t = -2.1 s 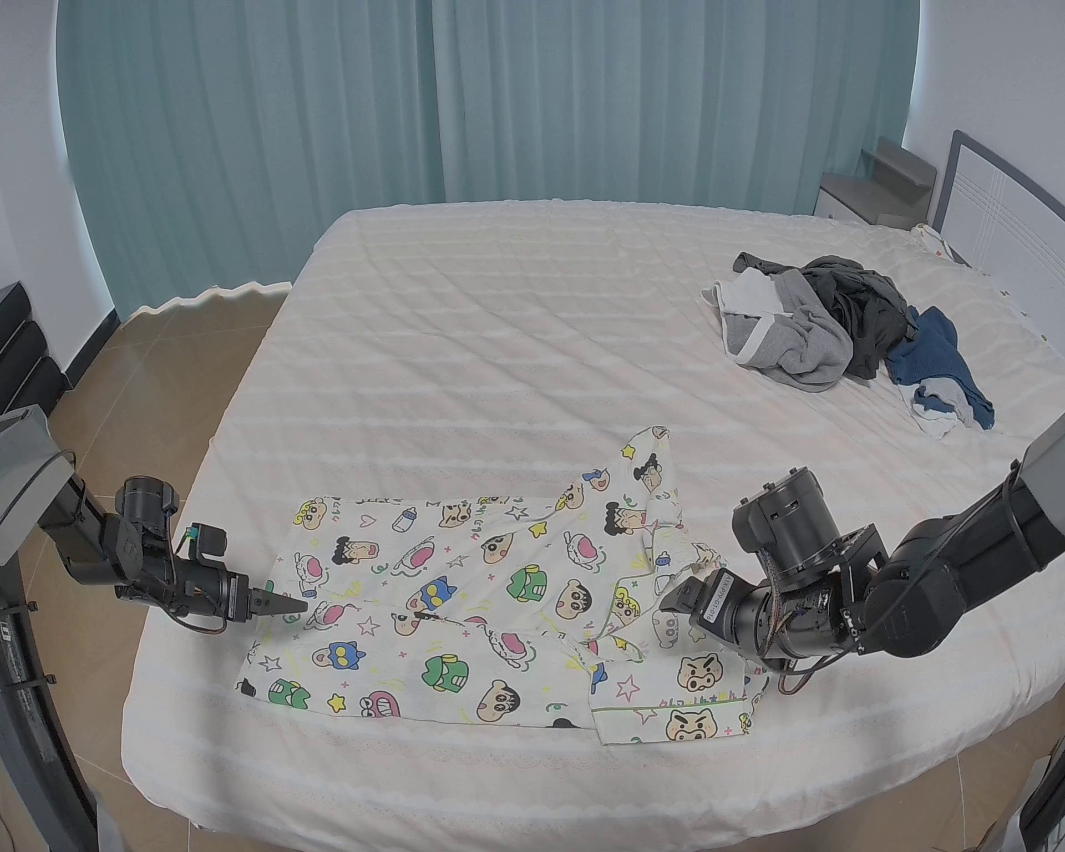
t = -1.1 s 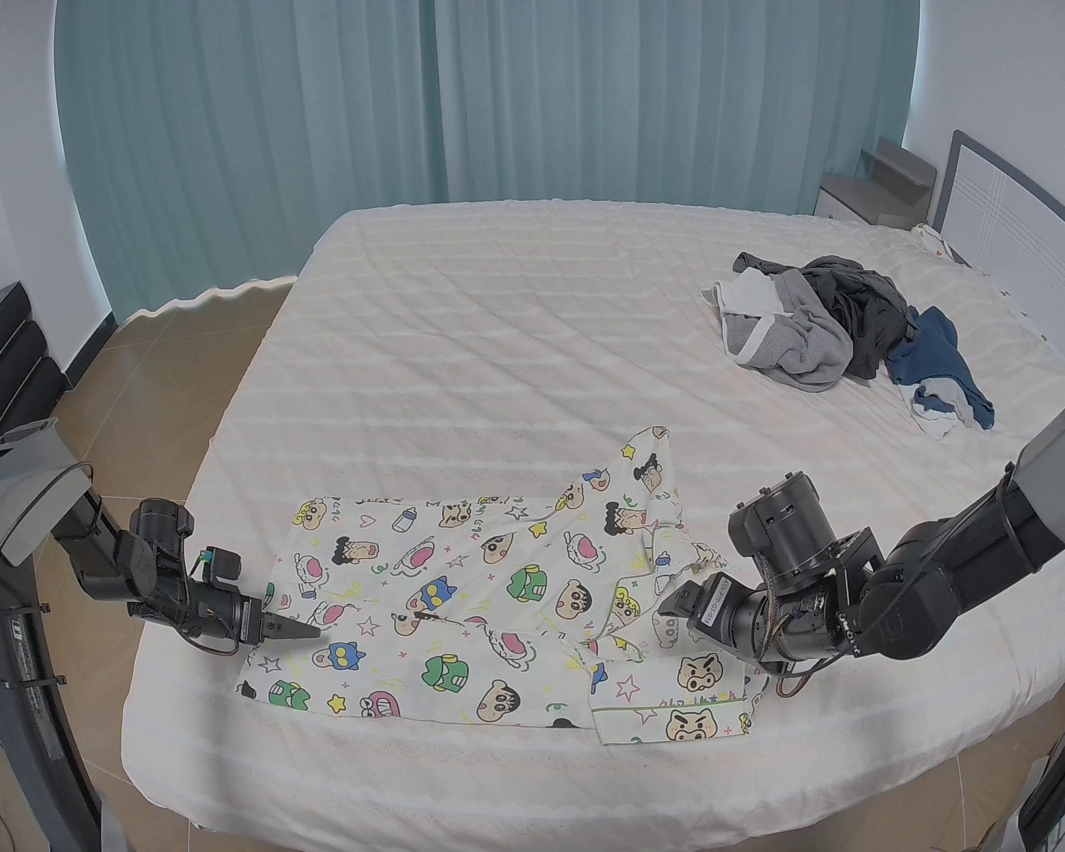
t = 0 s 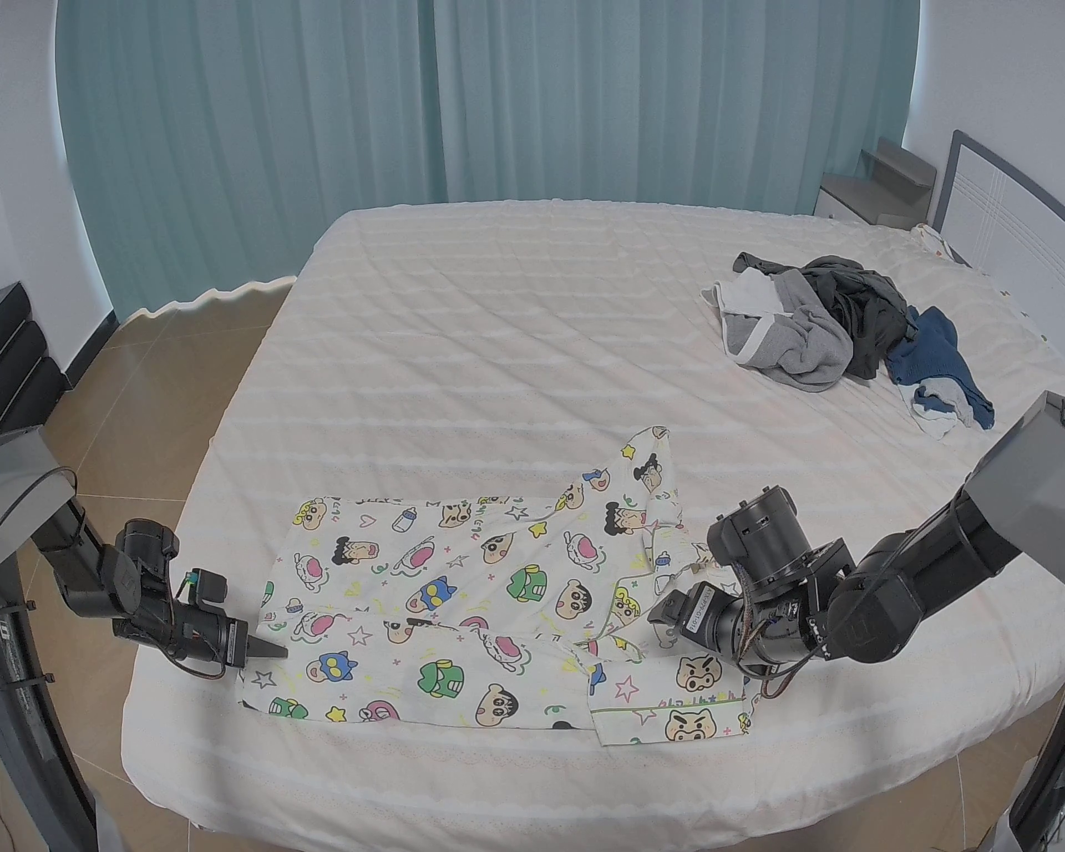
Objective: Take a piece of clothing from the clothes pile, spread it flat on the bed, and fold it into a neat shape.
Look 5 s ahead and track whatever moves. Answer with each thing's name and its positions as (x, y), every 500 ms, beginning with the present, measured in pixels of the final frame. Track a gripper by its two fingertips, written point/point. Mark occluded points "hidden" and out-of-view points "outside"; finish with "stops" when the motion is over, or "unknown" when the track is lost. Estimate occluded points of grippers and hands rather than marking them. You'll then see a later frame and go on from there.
white cartoon-print shirt: (514, 611) (512, 613) (511, 614) (511, 615) (511, 616) (511, 616) (511, 625) (512, 656) (513, 681) stops
robot's left gripper: (279, 650)/(281, 650) (273, 667)/(275, 668) (271, 683)/(273, 684) (270, 682)/(272, 682) (262, 680)/(282, 684) (209, 633)/(248, 640) (174, 572)/(216, 571) (182, 565)/(224, 566) (203, 536)/(245, 535) (257, 513)/(304, 512) (282, 547)/(327, 545)
robot's right gripper: (652, 607)/(725, 648) (648, 617)/(721, 656) (647, 619)/(720, 658) (647, 619)/(721, 657) (648, 618)/(722, 657) (646, 613)/(721, 653) (651, 601)/(726, 640) (669, 558)/(741, 597) (661, 544)/(734, 580) stops

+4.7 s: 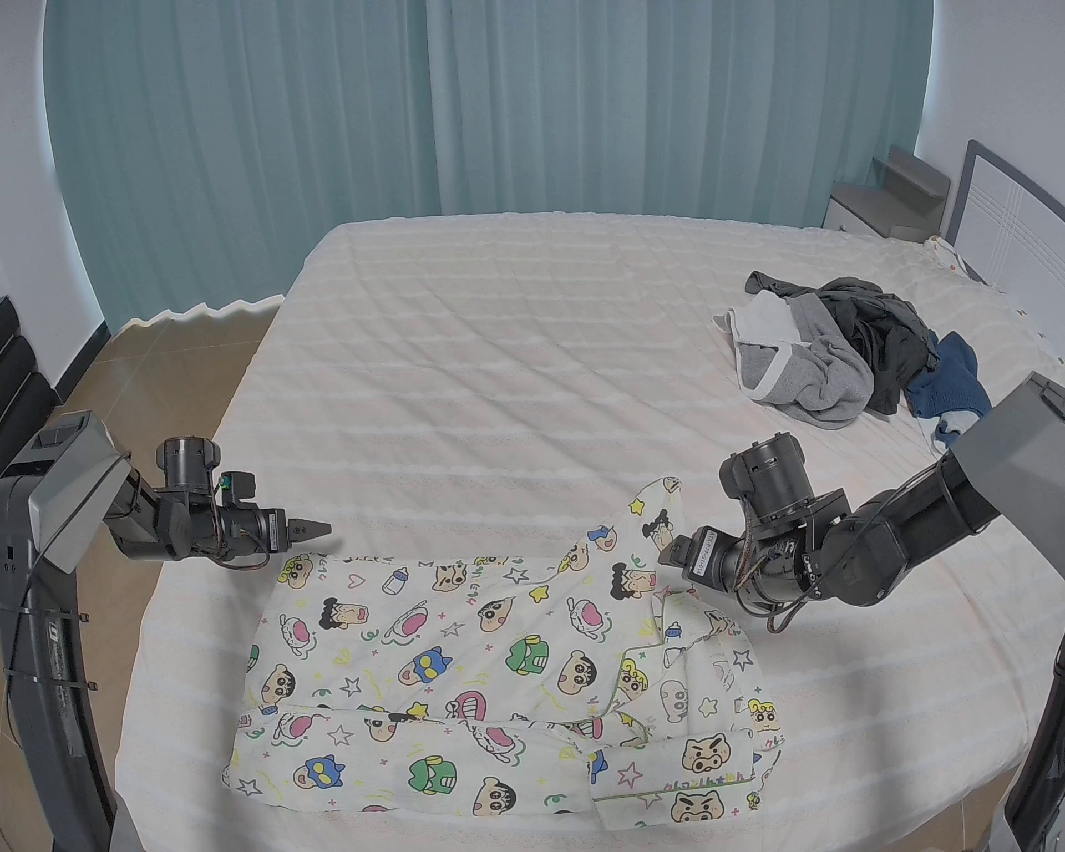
robot's left gripper: (276, 528)/(321, 526) (286, 561)/(330, 560) (307, 568)/(316, 567) (293, 551)/(295, 550) (285, 538)/(287, 538) (281, 532)/(284, 532) (271, 520)/(273, 520) (264, 519)/(267, 519) (270, 531)/(273, 531) (271, 545)/(314, 538) (282, 554)/(326, 549)
robot's right gripper: (662, 548)/(736, 580) (663, 549)/(736, 580) (672, 516)/(742, 546) (646, 506)/(710, 531) (630, 518)/(688, 538) (654, 500)/(657, 501) (665, 478)/(668, 479) (668, 468)/(671, 469) (661, 489)/(663, 490) stops

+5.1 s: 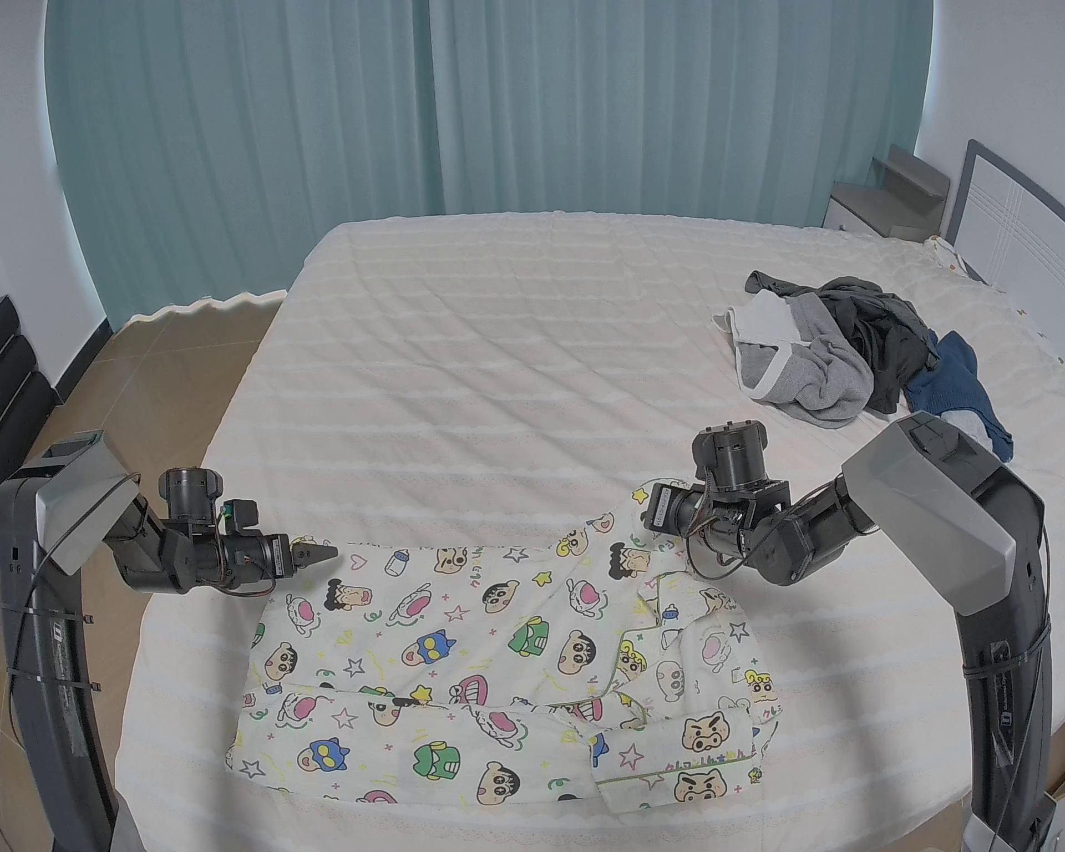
white cartoon-print shirt: (511, 671) (511, 671) (508, 669) (505, 665) (504, 672) (507, 690) (512, 708) (514, 715) stops
robot's left gripper: (285, 555)/(329, 549) (316, 555)/(319, 555) (296, 542)/(298, 542) (284, 533)/(286, 533) (269, 545)/(271, 545) (266, 595)/(268, 595) (270, 640)/(271, 641) (277, 672)/(279, 673) (278, 683)/(280, 685) (280, 690)/(282, 691) (280, 694)/(282, 695)
robot's right gripper: (657, 496)/(660, 497) (657, 495)/(660, 496) (658, 483)/(661, 483) (658, 479)/(661, 480) (668, 495)/(671, 496) (691, 543)/(694, 543) (697, 600)/(700, 599) (704, 639)/(707, 638) (711, 653)/(714, 652) (715, 672)/(718, 671) (720, 685)/(723, 683)

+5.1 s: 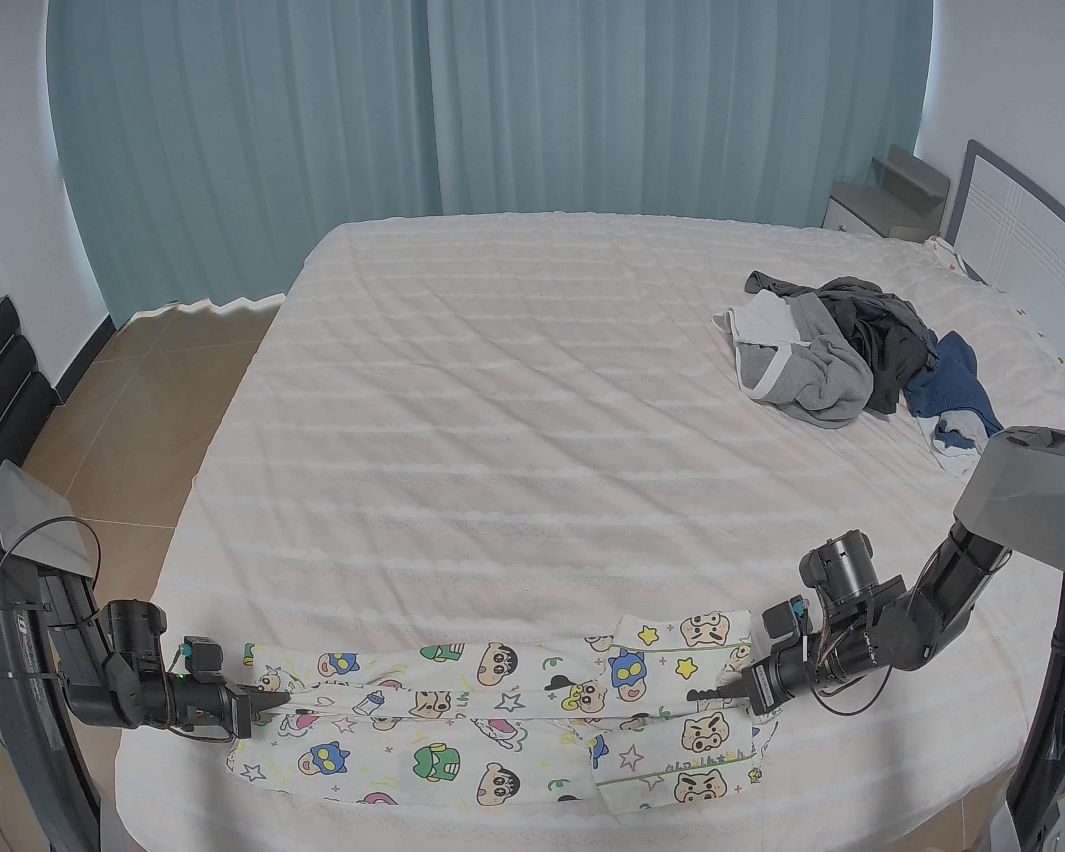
robot's left gripper: (281, 694)/(282, 695) (262, 680)/(303, 707) (229, 658)/(271, 683) (209, 644)/(243, 650) (215, 660)/(234, 664) (228, 688)/(251, 702) (235, 700)/(258, 712) (235, 697)/(258, 711) (236, 701)/(259, 713) (236, 701)/(259, 714) (219, 673)/(253, 678)
robot's right gripper: (720, 683)/(722, 682) (694, 697)/(741, 671) (706, 680)/(762, 651) (710, 625)/(769, 612) (661, 590)/(725, 586) (641, 585)/(704, 581) (648, 593)/(683, 590) (666, 600)/(669, 600) (658, 574)/(661, 573) (669, 586)/(672, 585) (647, 596)/(713, 581)

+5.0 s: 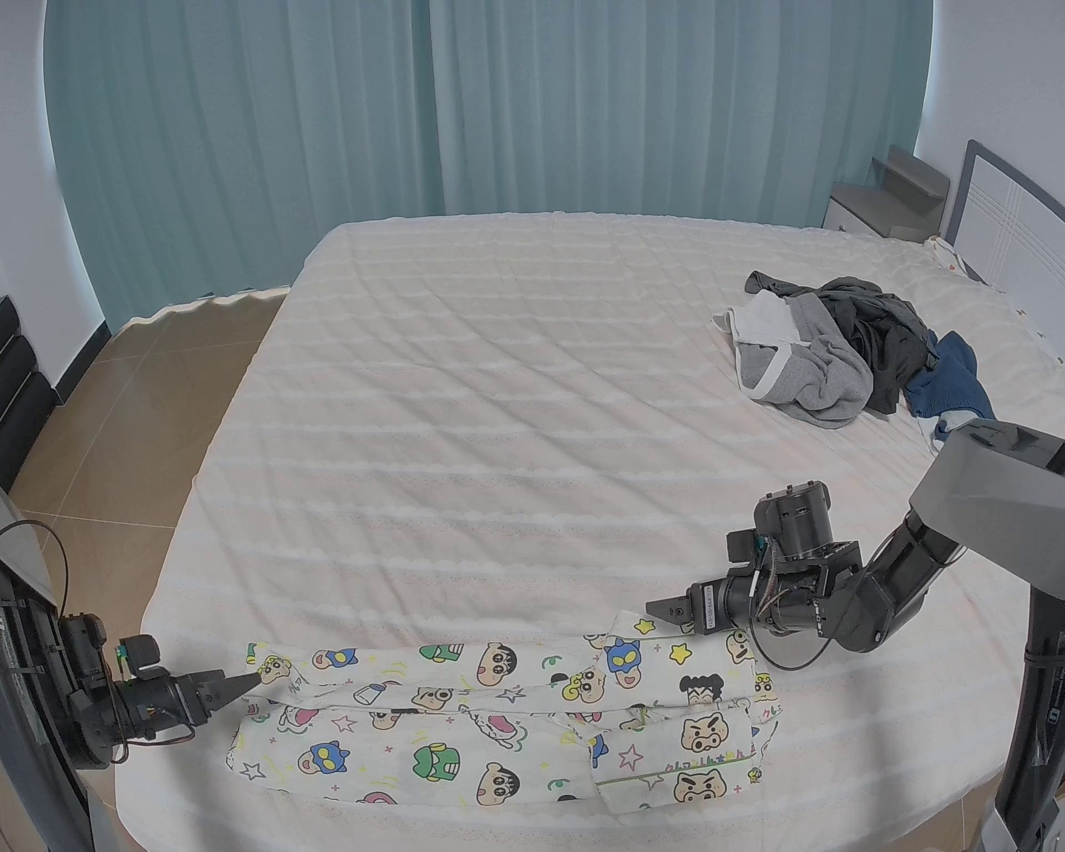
robot's left gripper: (219, 673)/(253, 678) (246, 645)/(280, 632) (230, 649)/(272, 628) (241, 645)/(283, 626) (263, 646)/(272, 642) (254, 625)/(256, 624) (255, 644)/(258, 643) (221, 651)/(259, 640) (221, 655)/(262, 653) (239, 671)/(285, 674) (254, 665)/(301, 671)
robot's right gripper: (647, 596)/(713, 581) (673, 602)/(741, 586) (672, 618)/(741, 598) (673, 622)/(742, 603) (670, 627)/(739, 609) (669, 626)/(738, 610) (670, 627)/(739, 610) (685, 618)/(755, 600) (704, 629)/(773, 609) (700, 638)/(769, 618) (695, 647)/(765, 626)

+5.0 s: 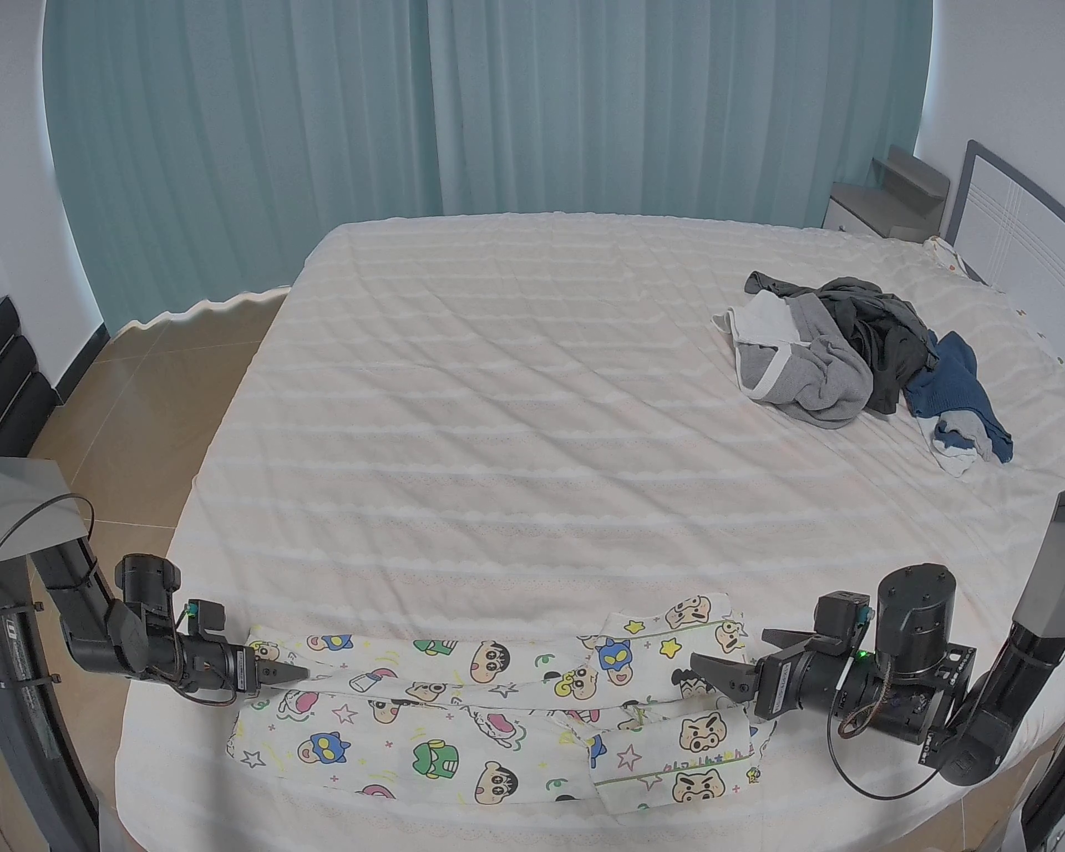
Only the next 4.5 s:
white cartoon-print shirt: (508, 714) (508, 714) (506, 714) (496, 713) (466, 706) (417, 698) (364, 691) (343, 686) (369, 683) (409, 681)
robot's left gripper: (254, 665)/(301, 671) (256, 670)/(306, 681) (283, 682)/(287, 684) (265, 681)/(269, 682) (230, 666)/(234, 667) (183, 662)/(186, 662) (117, 633)/(120, 633) (110, 609)/(112, 608) (190, 589)/(192, 589) (294, 592)/(296, 594)

